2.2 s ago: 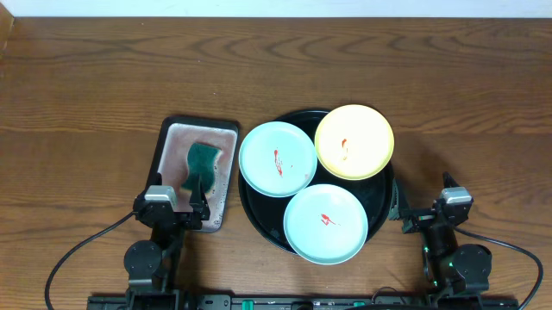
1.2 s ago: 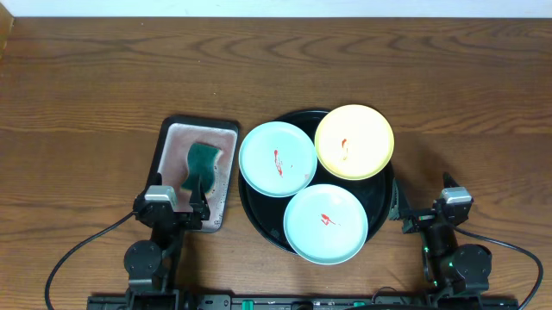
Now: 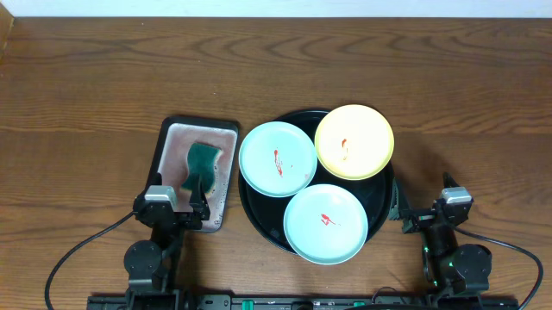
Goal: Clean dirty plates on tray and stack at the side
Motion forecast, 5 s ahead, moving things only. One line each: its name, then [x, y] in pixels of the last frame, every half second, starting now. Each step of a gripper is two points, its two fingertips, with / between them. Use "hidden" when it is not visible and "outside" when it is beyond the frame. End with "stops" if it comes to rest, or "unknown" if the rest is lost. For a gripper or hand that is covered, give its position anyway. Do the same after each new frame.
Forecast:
green and yellow sponge: [201, 168] [201, 168] [201, 168] [201, 168] [201, 168] [201, 168] [201, 169] [201, 170] [199, 168] [194, 155] [196, 154]
left gripper: [157, 174]/[199, 176] [157, 174]/[199, 176] [157, 174]/[199, 176] [156, 178]/[200, 180] [151, 178]/[195, 183] [155, 163]/[193, 170] [170, 159]/[203, 164] [187, 164]/[213, 168] [189, 164]/[209, 167] [186, 152]/[201, 157] [188, 152]/[200, 158]
right gripper: [396, 179]/[446, 173] [396, 179]/[446, 173] [396, 179]/[446, 173] [395, 180]/[445, 174] [388, 183]/[436, 173] [377, 181]/[424, 170] [369, 180]/[416, 170] [364, 182]/[411, 171] [361, 184]/[406, 171] [351, 197]/[386, 176] [350, 201]/[375, 183]

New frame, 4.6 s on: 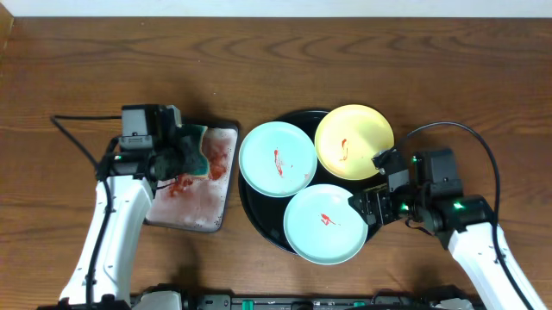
green and yellow sponge: [193, 152] [197, 155] [201, 163] [208, 185] [215, 183] [211, 175] [208, 167] [203, 166] [196, 177] [208, 181] [251, 175]
left gripper: [185, 149]/[199, 155] [189, 153]/[200, 159] [193, 161]/[203, 168] [201, 183]/[211, 190] [208, 181]/[218, 188] [204, 174]/[215, 181] [200, 166]/[212, 173] [195, 166]/[207, 173] [188, 175]/[201, 182] [201, 178]/[215, 185] [244, 171]/[257, 179]
right gripper: [348, 200]/[381, 177] [350, 201]/[374, 184] [351, 202]/[367, 190] [353, 202]/[367, 191] [353, 203]/[367, 192] [353, 206]/[367, 194] [353, 208]/[366, 197] [354, 211]/[366, 201] [356, 212]/[365, 205] [359, 212]/[366, 207] [361, 209]/[368, 205]

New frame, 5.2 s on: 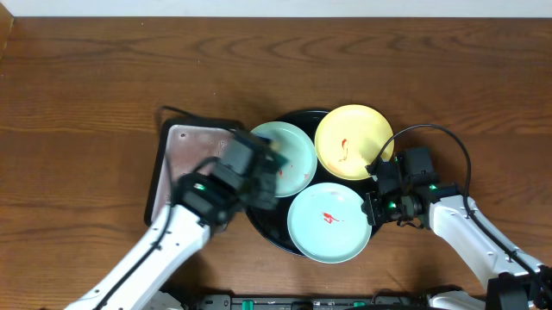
green and yellow sponge: [267, 172] [326, 199] [321, 215] [322, 215] [310, 205] [243, 178] [202, 167] stops
mint green plate: [329, 222] [329, 222] [328, 223] [328, 222] [329, 221] [333, 215] [343, 191] [343, 168] [341, 158] [365, 149] [410, 143]
left gripper: [260, 169]/[274, 177] [320, 194]/[333, 202] [315, 208]/[330, 216] [316, 209]/[331, 217] [304, 200]/[320, 207] [237, 174]/[251, 180] [195, 164]/[210, 168] stops
right gripper: [362, 208]/[368, 204] [362, 208]/[368, 204] [361, 209]/[367, 205] [361, 209]/[367, 204] [362, 207]/[368, 204] [365, 202]/[371, 198] [365, 190]/[370, 186] [350, 182]/[356, 178] [345, 175]/[351, 172] [374, 167]/[380, 164] [426, 158]/[432, 153]

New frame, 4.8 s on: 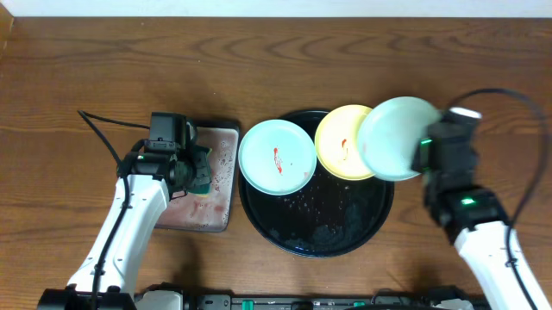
green and yellow sponge: [199, 171] [199, 171] [199, 171] [199, 171] [199, 171] [203, 165] [206, 148] [208, 126] [193, 154] [200, 172] [197, 161]
mint green plate: [399, 139] [427, 151] [448, 160] stops
yellow plate: [354, 142] [354, 142] [354, 142] [354, 142] [355, 143] [354, 167] [344, 199] [339, 204] stops
left gripper: [192, 167]/[208, 171] [192, 167]/[208, 171] [192, 167]/[208, 171] [192, 167]/[208, 171] [192, 167]/[208, 171] [196, 161]/[210, 166] [198, 145]/[210, 151] [200, 127]/[209, 133] [186, 151]/[196, 158] [193, 167]/[209, 172] [190, 157]/[204, 163]
right gripper: [415, 158]/[421, 153] [444, 158]/[449, 153] [452, 152]/[462, 146] [397, 137]/[410, 130] [384, 138]/[391, 133] [387, 161]/[392, 156] [377, 187]/[382, 183] [370, 190]/[376, 186] stops

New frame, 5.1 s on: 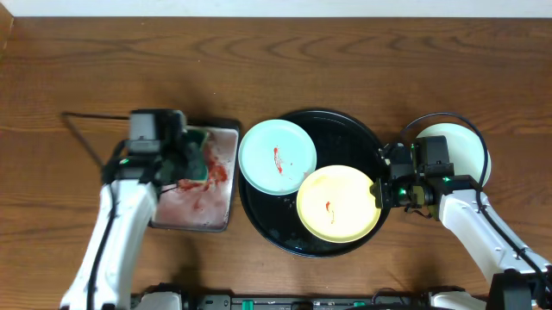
green and yellow sponge: [196, 158] [195, 154] [186, 157] [198, 158] [204, 169] [234, 165] [298, 193] [331, 210] [317, 202] [315, 201] [300, 180]
yellow plate: [339, 204] [339, 204] [339, 204] [339, 205] [339, 205] [340, 211] stops
left gripper: [189, 154]/[203, 160] [189, 153]/[196, 159] [182, 158]/[188, 164] [191, 158]/[197, 164] [196, 166]/[208, 172] [227, 161]/[241, 167] [290, 186]/[306, 193] [324, 203]/[340, 210] [310, 196]/[326, 204] [308, 194]/[324, 202] [293, 175]/[307, 183]
right gripper: [370, 190]/[376, 186] [370, 190]/[376, 186] [370, 190]/[376, 186] [370, 191]/[376, 187] [370, 191]/[376, 187] [371, 197]/[377, 193] [371, 203]/[377, 199] stops

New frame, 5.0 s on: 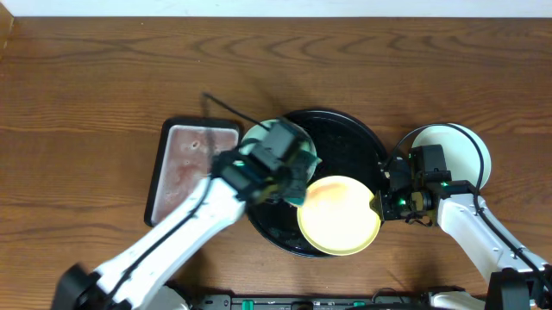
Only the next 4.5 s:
green and yellow sponge: [300, 180] [240, 168] [217, 165] [217, 169] [218, 173] [218, 174] [217, 173] [213, 175] [211, 178] [210, 182]
yellow plate: [339, 215] [340, 214] [343, 203] [347, 185] [352, 167] [354, 159] stops
left gripper: [293, 175]/[307, 183] [233, 164]/[248, 169] [208, 160]/[224, 164] [207, 161]/[224, 165] [206, 162]/[224, 165] [206, 164]/[225, 167] [207, 166]/[225, 169] [204, 169]/[224, 172] [203, 173]/[222, 176] [202, 176]/[221, 179]
right gripper: [370, 204]/[376, 200] [371, 203]/[377, 199] [369, 198]/[376, 193] [366, 188]/[372, 184] [362, 179]/[368, 175] stops

